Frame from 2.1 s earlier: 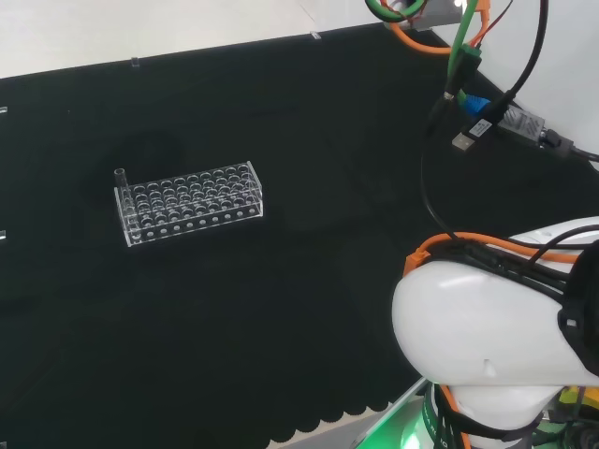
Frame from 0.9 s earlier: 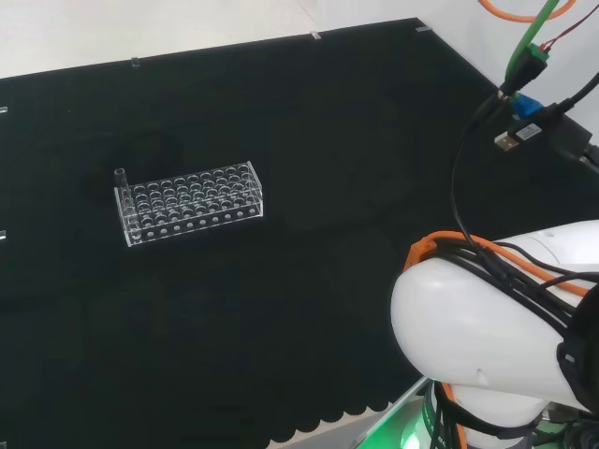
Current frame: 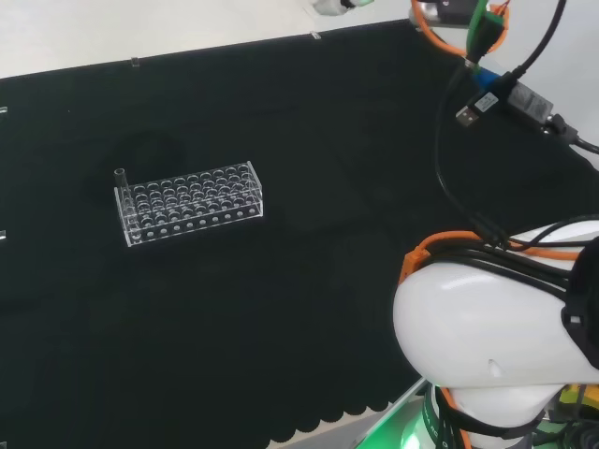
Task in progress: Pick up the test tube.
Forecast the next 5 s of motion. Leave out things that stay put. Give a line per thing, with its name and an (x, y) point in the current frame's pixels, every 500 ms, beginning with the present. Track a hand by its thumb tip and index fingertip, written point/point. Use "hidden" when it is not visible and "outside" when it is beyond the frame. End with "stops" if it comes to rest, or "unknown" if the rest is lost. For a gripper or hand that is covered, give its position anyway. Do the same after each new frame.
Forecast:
robot hand: (318, 8)/(333, 0) (285, 33)/(299, 0) (257, 59)/(269, 8) (229, 83)/(238, 36) (202, 105)/(207, 63) (180, 124)/(183, 84) (160, 140)/(163, 101) (139, 156)/(141, 118) (115, 169)/(118, 132) (101, 179)/(104, 144) (98, 183)/(97, 147)

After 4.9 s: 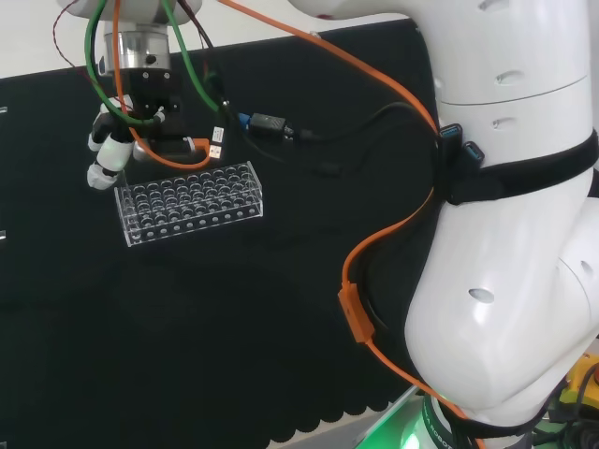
robot hand: (95, 181)/(95, 146) (109, 187)/(105, 152) (113, 196)/(109, 162) (109, 201)/(106, 169) (112, 200)/(110, 174) (119, 195)/(116, 172) (117, 198)/(114, 174) (115, 198)/(114, 177) (115, 196)/(115, 178) (116, 192)/(113, 175) (115, 187)/(111, 170)

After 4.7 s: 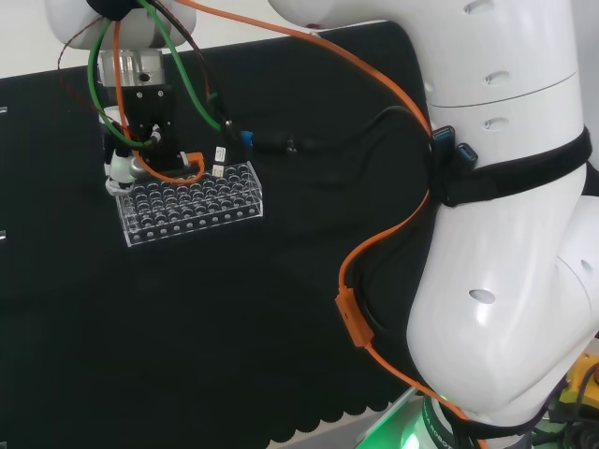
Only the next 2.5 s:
clear test tube: (125, 197) (124, 191) (123, 184) (121, 176) (120, 164) (119, 152)
robot hand: (116, 191)/(112, 174) (115, 184)/(111, 167) (114, 176)/(109, 160) (113, 167)/(108, 150) (113, 155)/(107, 138) (113, 143)/(106, 125)

